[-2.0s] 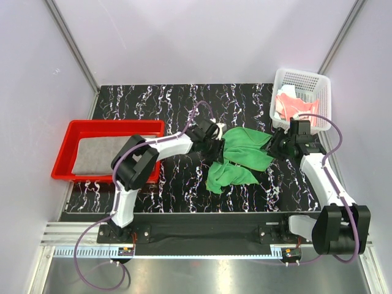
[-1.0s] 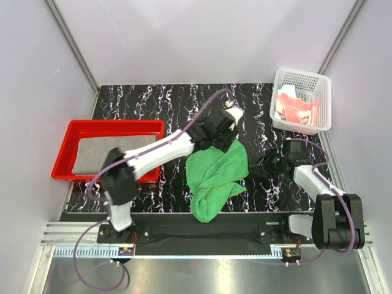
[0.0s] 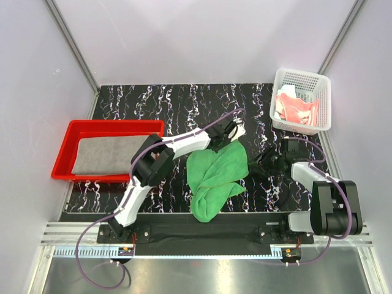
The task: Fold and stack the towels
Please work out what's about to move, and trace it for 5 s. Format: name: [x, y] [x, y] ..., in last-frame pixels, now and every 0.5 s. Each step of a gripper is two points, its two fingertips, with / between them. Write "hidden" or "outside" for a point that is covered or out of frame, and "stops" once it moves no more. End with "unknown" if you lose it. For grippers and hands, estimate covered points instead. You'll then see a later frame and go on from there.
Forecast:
robot's left gripper: [215, 145]/[215, 145] [199, 125]/[199, 125] [198, 131]/[198, 131] [194, 142]/[198, 143] [188, 156]/[188, 156] [189, 161]/[189, 161] [193, 176]/[193, 176] [193, 157]/[196, 158] [212, 132]/[215, 136] [220, 140]/[222, 145] [222, 143]/[222, 144]
robot's right gripper: [248, 163]/[253, 169] [244, 163]/[244, 164] [252, 142]/[252, 142] [255, 152]/[259, 155] [260, 151]/[264, 152] [260, 152]/[263, 154] [254, 143]/[254, 143] [262, 152]/[262, 152] [258, 151]/[258, 151] stops

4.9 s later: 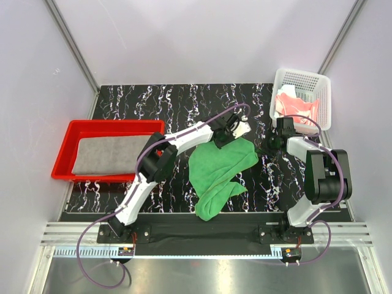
green towel: [219, 171] [219, 170] [216, 167] [216, 168] [216, 168] [216, 168] [216, 168] [216, 167] [216, 165] [215, 165] [222, 116]
robot's left gripper: [221, 143]/[223, 145] [220, 138]/[220, 138] [202, 125]/[202, 125] [200, 131]/[200, 131] [199, 131]/[199, 131] [200, 128]/[206, 131] [198, 126]/[204, 131] [199, 124]/[205, 129] [204, 126]/[205, 127] [203, 129]/[203, 129] [191, 78]/[191, 78]
robot's right gripper: [256, 151]/[256, 151] [256, 147]/[256, 147] [251, 145]/[251, 145] [246, 138]/[250, 140] [249, 141]/[253, 143] [250, 145]/[250, 145] [251, 145]/[251, 145] [251, 146]/[251, 146] [251, 148]/[253, 149] [251, 147]/[251, 147] [262, 83]/[262, 83]

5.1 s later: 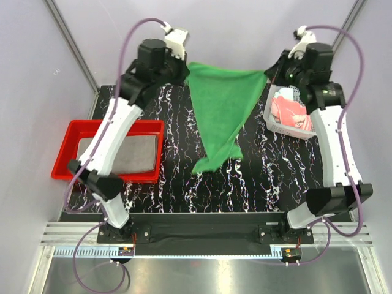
green towel: [223, 109] [225, 115] [223, 137] [215, 143] [213, 127] [213, 137] [213, 144] stops
robot's left gripper: [188, 71]/[188, 71] [182, 93]/[182, 93] [188, 102]/[188, 102] [192, 86]/[192, 86] [186, 86]/[186, 86] [184, 108]/[184, 108] [186, 135]/[186, 135] [183, 150]/[186, 151] [188, 147]/[195, 148] [189, 158]/[194, 158] [182, 163]/[184, 164]
robot's right gripper: [266, 73]/[266, 73] [282, 92]/[282, 92] [296, 90]/[296, 90] [249, 84]/[249, 84] [239, 80]/[239, 80] [244, 104]/[244, 104] [247, 128]/[247, 128] [246, 154]/[246, 154] [244, 153]/[248, 155] [243, 160]/[248, 162] [246, 163]/[251, 165]

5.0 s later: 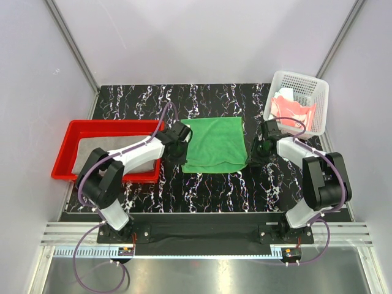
robot's right gripper: [246, 163]/[251, 165] [246, 159]/[250, 160] [247, 162]/[247, 162] [247, 162]/[247, 162] [247, 162]/[247, 162] [247, 161]/[247, 161] [247, 159]/[247, 159] stops

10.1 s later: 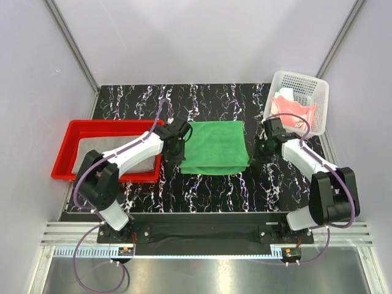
robot's left gripper: [179, 164]/[179, 164] [179, 171]/[179, 171] [175, 162]/[175, 162] [171, 172]/[174, 172] [183, 133]/[190, 135] [181, 127]/[188, 131] [181, 120]/[188, 124] [187, 122]/[193, 127] [186, 124]/[190, 129] [181, 122]/[186, 127] [180, 121]/[185, 126]
robot's right gripper: [249, 163]/[249, 163] [248, 170]/[248, 170] [247, 166]/[247, 166] [244, 177]/[247, 178] [239, 164]/[239, 165] [238, 174]/[241, 175] [228, 128]/[232, 127] [237, 132]/[241, 130] [240, 135]/[245, 133] [240, 131]/[245, 128] [237, 131]/[241, 128]

